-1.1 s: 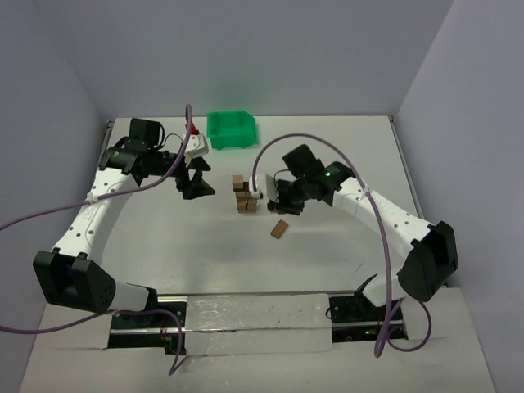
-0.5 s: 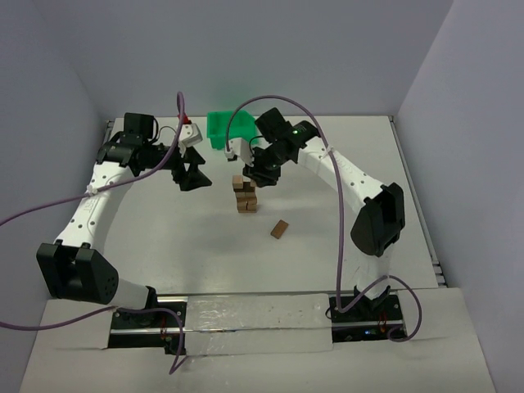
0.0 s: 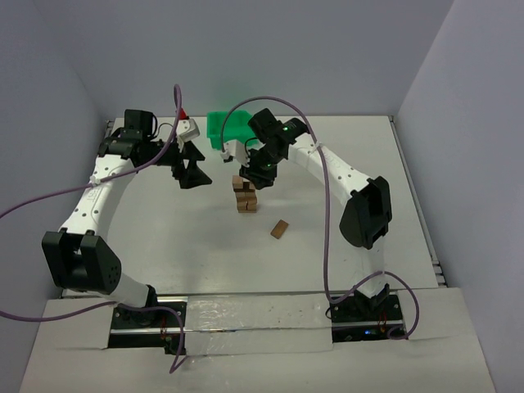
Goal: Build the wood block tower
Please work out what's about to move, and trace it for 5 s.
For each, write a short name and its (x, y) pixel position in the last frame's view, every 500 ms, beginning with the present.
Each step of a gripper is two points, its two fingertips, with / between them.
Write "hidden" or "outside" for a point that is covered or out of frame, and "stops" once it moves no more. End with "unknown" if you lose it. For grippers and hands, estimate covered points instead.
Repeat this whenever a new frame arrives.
wooden block: (279, 229) (279, 229) (279, 229) (279, 229) (279, 229) (279, 229) (279, 229) (279, 229) (279, 229) hidden (258, 173)
robot's right gripper: (257, 188)/(257, 179) (254, 185)/(254, 176) (251, 186)/(251, 177) (249, 187)/(249, 178) (250, 189)/(250, 175) (257, 191)/(258, 174) (302, 224)/(294, 207) (291, 227)/(279, 215) (286, 232)/(273, 221) (287, 236)/(279, 230) (262, 184)/(259, 173)

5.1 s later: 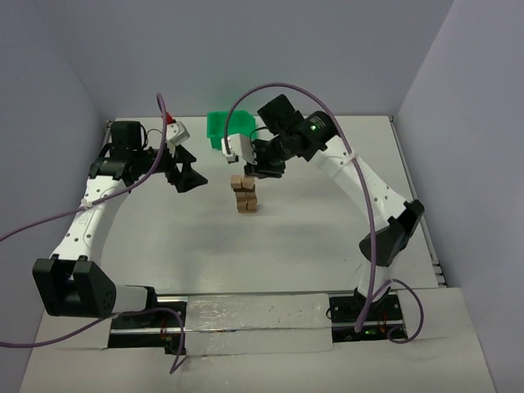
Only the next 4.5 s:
wooden block: (258, 173) (249, 176) (245, 177) (242, 177) stops
robot's left gripper: (197, 160)/(207, 179) (191, 156)/(203, 174) (190, 156)/(203, 174) (191, 156)/(203, 174) (191, 156)/(203, 174) (191, 156)/(203, 174) (191, 156)/(203, 174) (186, 150)/(200, 168) (177, 148)/(199, 162) (169, 161)/(194, 168)
robot's right gripper: (258, 177)/(257, 166) (251, 179)/(252, 170) (245, 181)/(245, 172) (246, 181)/(246, 172) (245, 183)/(245, 173) (244, 183)/(244, 174) (243, 187)/(243, 171) (256, 178)/(258, 151) (312, 189)/(330, 168) (331, 185)/(356, 178)

